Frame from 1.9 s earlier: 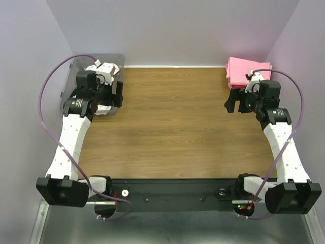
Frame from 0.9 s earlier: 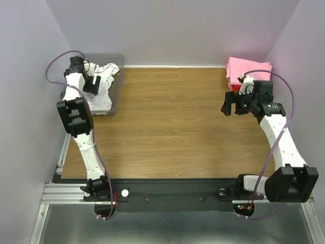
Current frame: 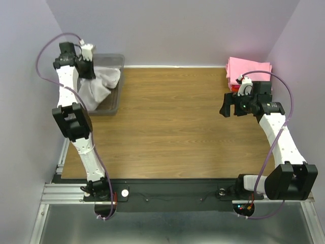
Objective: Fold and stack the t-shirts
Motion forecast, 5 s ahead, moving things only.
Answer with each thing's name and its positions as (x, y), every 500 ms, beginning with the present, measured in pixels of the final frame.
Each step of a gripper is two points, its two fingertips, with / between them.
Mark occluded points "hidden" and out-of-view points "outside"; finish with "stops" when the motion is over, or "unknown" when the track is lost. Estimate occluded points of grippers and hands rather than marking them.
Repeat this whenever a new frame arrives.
white t-shirt: (97, 87) (155, 110) (184, 130) (178, 139) (178, 139) (182, 133) (182, 94) (184, 106) (167, 122) (167, 122) (170, 139)
left gripper: (93, 78)/(91, 78) (135, 91)/(129, 92) (155, 109)/(146, 111) (148, 134)/(140, 134) (146, 141)/(141, 141) (141, 118)/(139, 118) (133, 83)/(131, 84) (123, 102)/(122, 103) (123, 96)/(121, 96) (125, 100)/(123, 100) (126, 98)/(125, 98)
right gripper: (223, 116)/(237, 115) (229, 108)/(241, 114) (230, 113)/(241, 118) (223, 133)/(234, 130) (214, 140)/(220, 138) (221, 123)/(223, 122) (239, 79)/(241, 80) (247, 104)/(249, 105) (206, 153)/(212, 148) (198, 118)/(203, 113) (202, 144)/(207, 141)

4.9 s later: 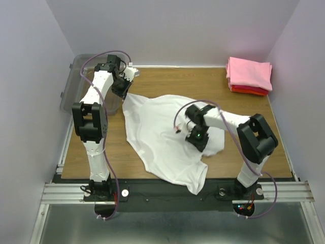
white t-shirt: (170, 138) (170, 143) (170, 143) (170, 143) (166, 145) (165, 148) (165, 148) (165, 148) (168, 149) (172, 150) (173, 150)
left gripper: (125, 98)/(123, 98) (133, 97)/(131, 97) (133, 97)/(131, 97) (133, 98)/(131, 98) (133, 99)/(131, 99) (133, 100)/(131, 100) (133, 102)/(131, 102) (133, 103)/(131, 103) (131, 104)/(130, 104) (130, 108)/(129, 108) (130, 109)/(128, 109)
right gripper: (200, 151)/(204, 149) (210, 113)/(220, 108) (205, 127)/(213, 123) (204, 128)/(206, 127) (181, 158)/(186, 154) (186, 140)/(194, 134) (185, 144)/(193, 138) (194, 151)/(197, 150) (214, 142)/(216, 141) (218, 151)/(223, 147) (213, 139)/(220, 134)

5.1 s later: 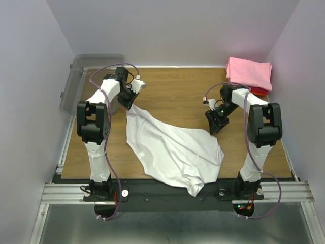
white t-shirt: (173, 150) (172, 150) (169, 149) (169, 149) (169, 149) (169, 149) (168, 148) (171, 140) (171, 141) stops
left gripper: (130, 109)/(128, 109) (130, 109)/(128, 109) (129, 106)/(128, 106) (129, 107)/(128, 107) (129, 107)/(128, 107) (129, 108)/(128, 108) (129, 104)/(128, 104) (129, 93)/(128, 93) (129, 96)/(127, 96) (130, 100)/(128, 100) (130, 101)/(128, 101)
right gripper: (211, 135)/(219, 130) (205, 140)/(208, 138) (189, 158)/(197, 152) (189, 149)/(196, 144) (183, 154)/(189, 148) (183, 155)/(187, 151) (194, 142)/(196, 140) (206, 121)/(209, 120) (210, 115)/(212, 113) (212, 106)/(220, 102) (211, 119)/(217, 115)

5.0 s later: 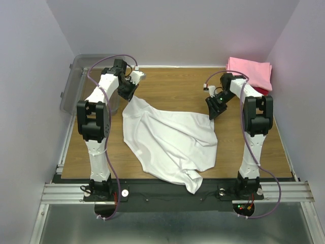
white t-shirt: (171, 142) (171, 142) (171, 142) (171, 142) (171, 141) (172, 139) (172, 139) (172, 139) (172, 139) (172, 139) (175, 135)
right gripper: (211, 119)/(217, 115) (208, 118)/(214, 114) (208, 119)/(213, 115) (209, 120)/(211, 119) (210, 113)/(212, 112) (212, 106)/(214, 105) (211, 101)/(213, 100) (209, 105)/(213, 102) (210, 106)/(212, 104) (211, 106)/(213, 105) (220, 95)/(222, 94)

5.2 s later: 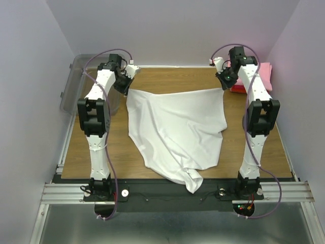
white t-shirt: (177, 133) (175, 97) (180, 71) (183, 116) (183, 141) (183, 141) (183, 139) (182, 138) (181, 138) (179, 141) (179, 141)
left gripper: (127, 95)/(125, 95) (122, 66)/(120, 68) (85, 74)/(82, 73) (81, 91)/(78, 90) (124, 101)/(122, 101) (142, 87)/(138, 92) (140, 95)/(132, 103) (134, 123)/(129, 121) (132, 121)/(128, 118) (134, 112)/(128, 109) (144, 85)/(139, 85)
right gripper: (224, 90)/(226, 89) (238, 66)/(240, 68) (281, 51)/(283, 54) (288, 77)/(291, 75) (245, 94)/(248, 95) (225, 89)/(229, 96) (224, 100)/(231, 109) (228, 134)/(234, 131) (227, 138)/(234, 134) (226, 132)/(234, 127) (226, 100)/(233, 98)

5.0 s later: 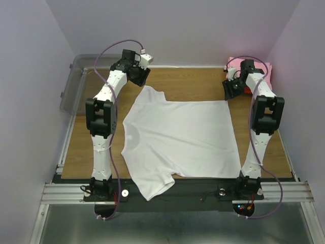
left gripper: (144, 85)/(139, 85) (145, 88)/(140, 88) (147, 88)/(143, 88) (148, 89)/(145, 89) (148, 88)/(146, 88) (148, 83)/(146, 83) (145, 84)/(143, 84) (141, 93)/(139, 94) (139, 105)/(137, 106) (139, 120)/(137, 121) (140, 131)/(138, 131)
right gripper: (226, 100)/(233, 98) (224, 102)/(231, 99) (225, 101)/(230, 99) (227, 100)/(230, 99) (227, 99)/(229, 99) (225, 99)/(227, 98) (227, 97)/(229, 97) (231, 101)/(233, 101) (232, 107)/(234, 107) (232, 114)/(234, 114) (232, 119)/(234, 119)

